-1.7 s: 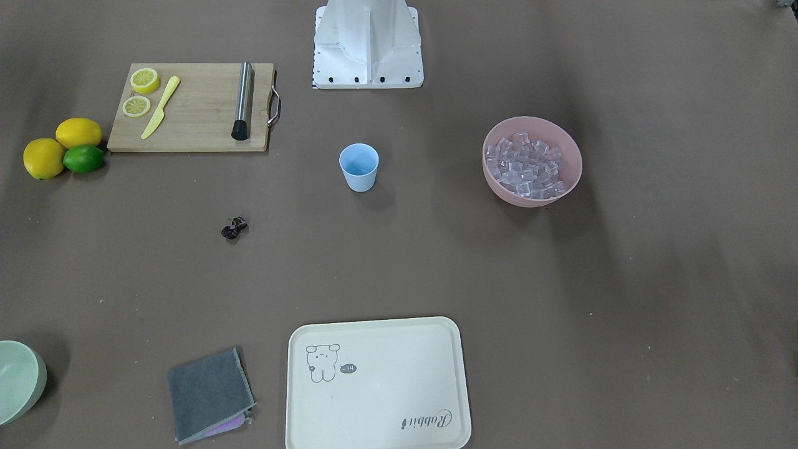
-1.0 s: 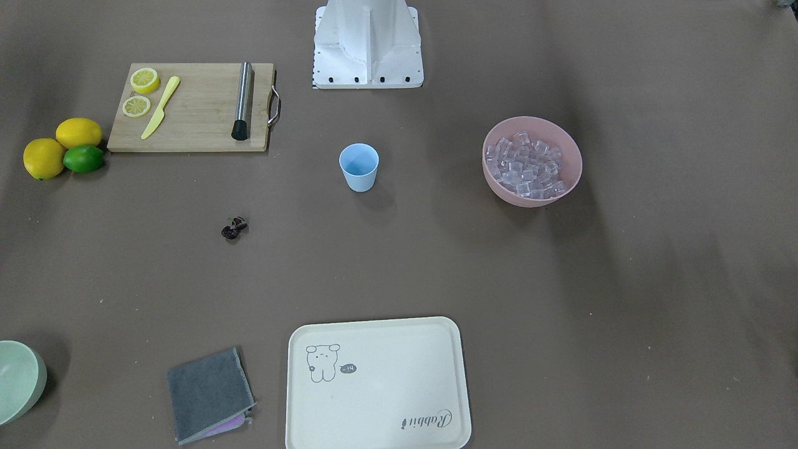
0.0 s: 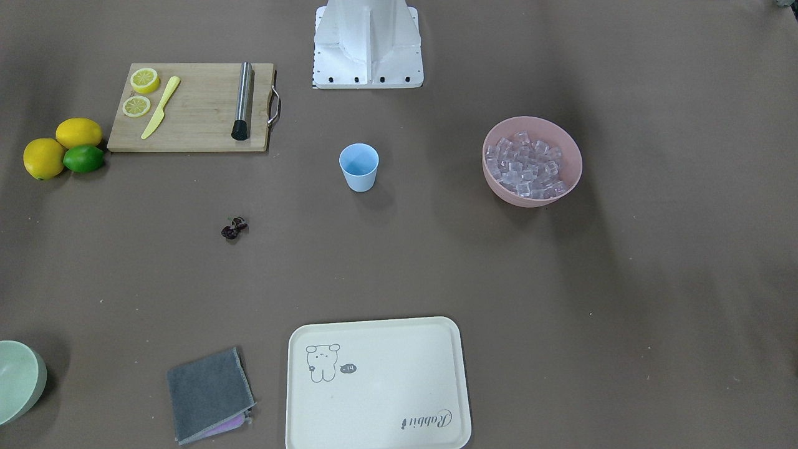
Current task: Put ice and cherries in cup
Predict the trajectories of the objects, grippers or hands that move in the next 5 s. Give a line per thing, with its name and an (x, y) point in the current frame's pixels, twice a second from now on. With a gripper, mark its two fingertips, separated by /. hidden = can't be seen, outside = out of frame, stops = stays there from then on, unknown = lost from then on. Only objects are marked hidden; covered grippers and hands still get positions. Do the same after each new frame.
robot's left gripper: outside outside outside/(760, 163) (716, 179)/(671, 161) (627, 166)/(586, 149) (554, 174)/(513, 157) (547, 181)/(505, 169) (544, 184)/(502, 173) (543, 184)/(501, 174) (544, 186)/(503, 175) (539, 191)/(498, 181)

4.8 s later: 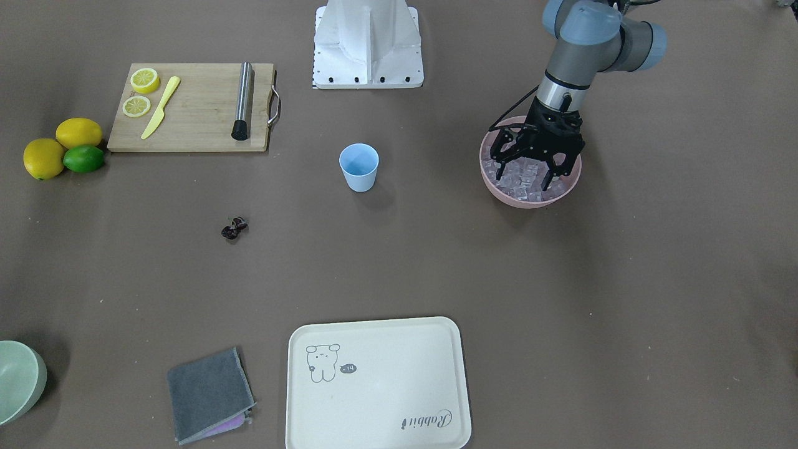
clear ice cube: (521, 181) (519, 183) (517, 186) (517, 184) (508, 179) (497, 173) (457, 166) (406, 159) (368, 155) (363, 162) (359, 168)
robot's left gripper: (541, 190)/(499, 180) (537, 192)/(497, 183) (525, 193)/(506, 188) (526, 191)/(506, 186) (524, 185)/(504, 180) (511, 176)/(491, 170) (460, 174)/(441, 168) (403, 162)/(383, 155) (375, 155)/(356, 148) (372, 153)/(353, 146) (374, 151)/(350, 143)

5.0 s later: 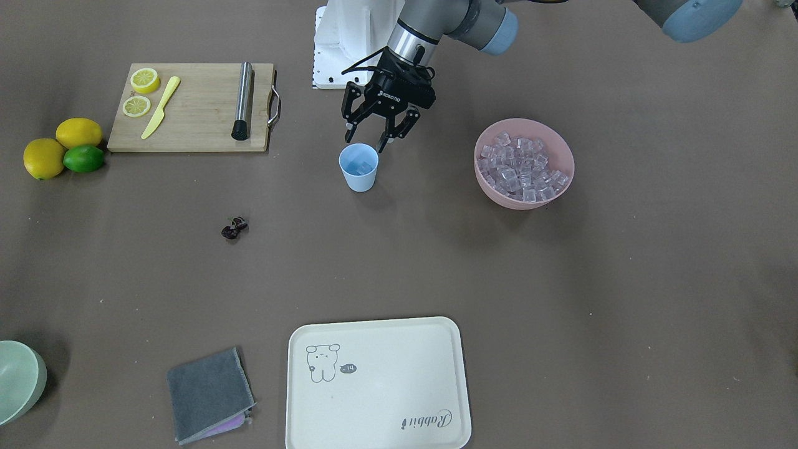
robot's left gripper: (373, 151)/(351, 144) (385, 146)/(344, 131) (443, 154)/(402, 138) (530, 182)/(489, 172) (548, 191)/(519, 186) (539, 190)/(511, 185) (535, 189)/(508, 183) (535, 189)/(508, 184) (534, 190)/(510, 186) (537, 191)/(513, 187) (534, 192)/(517, 189)

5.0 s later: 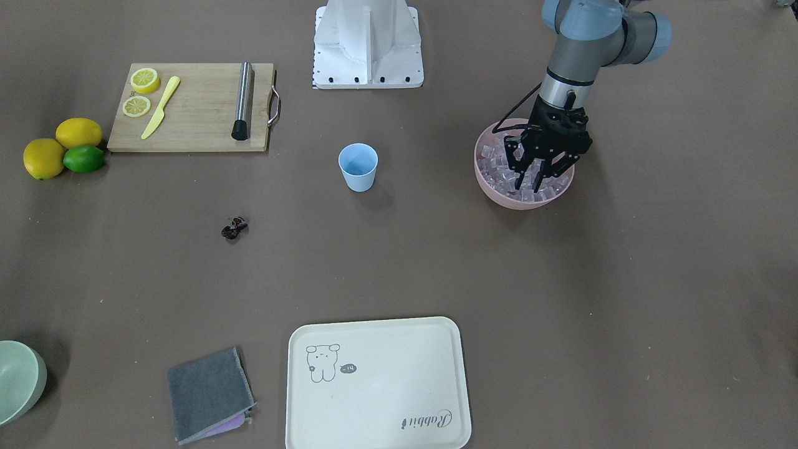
clear ice cube: (512, 187) (512, 189) (512, 190) (511, 192) (512, 192) (512, 192) (512, 191) (507, 190) (460, 178) (412, 166) (366, 155)
robot's left gripper: (534, 192)/(517, 189) (526, 190)/(525, 190) (524, 187)/(524, 187) (528, 194)/(512, 191) (524, 194)/(504, 190) (522, 196)/(501, 192) (519, 198)/(501, 195) (515, 195)/(503, 193) (505, 182)/(493, 179) (434, 172)/(423, 170) (371, 154)/(360, 151)

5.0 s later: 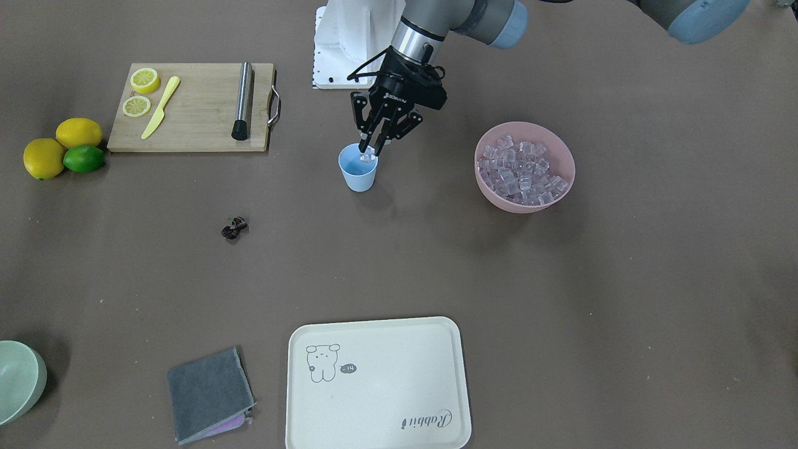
clear ice cube: (367, 155) (358, 167) stops
robot's left gripper: (373, 154)/(362, 151) (360, 153)/(347, 149) (383, 150)/(342, 138) (446, 139)/(398, 131) (572, 143)/(520, 138) (732, 133)/(676, 127) outside/(773, 129) outside/(785, 129) stops
robot's right gripper: outside outside outside (1, 182)/outside (114, 200)/(65, 203) (212, 176)/(167, 174) (253, 163)/(212, 160) (257, 192)/(224, 189) (238, 212)/(221, 210) (248, 220)/(231, 218) (248, 219)/(233, 217)

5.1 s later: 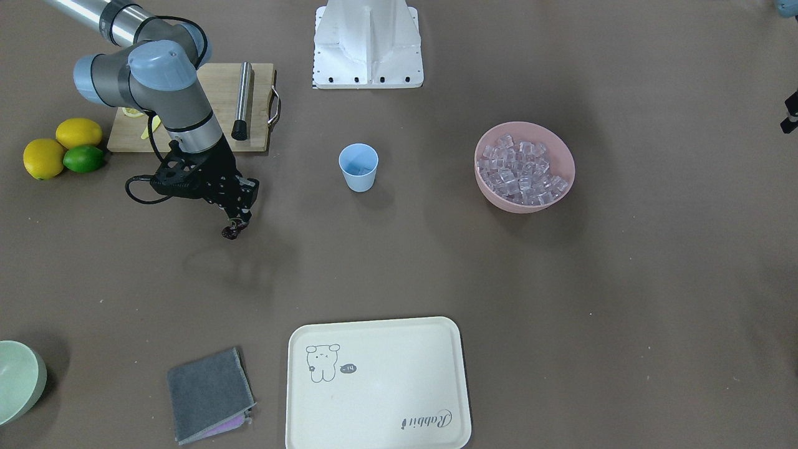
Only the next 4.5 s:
dark cherries: (234, 228) (234, 228) (234, 228) (234, 228) (235, 228) (239, 227) (243, 225) (269, 208) (309, 183) (348, 158)
robot's right gripper: (248, 219)/(235, 217) (244, 216)/(243, 216) (243, 216)/(242, 216) (246, 215)/(229, 212) (248, 219)/(223, 214) (246, 222)/(230, 217) (245, 216)/(245, 216) (272, 203)/(272, 203) (333, 169)/(333, 169) (358, 143)/(358, 143)

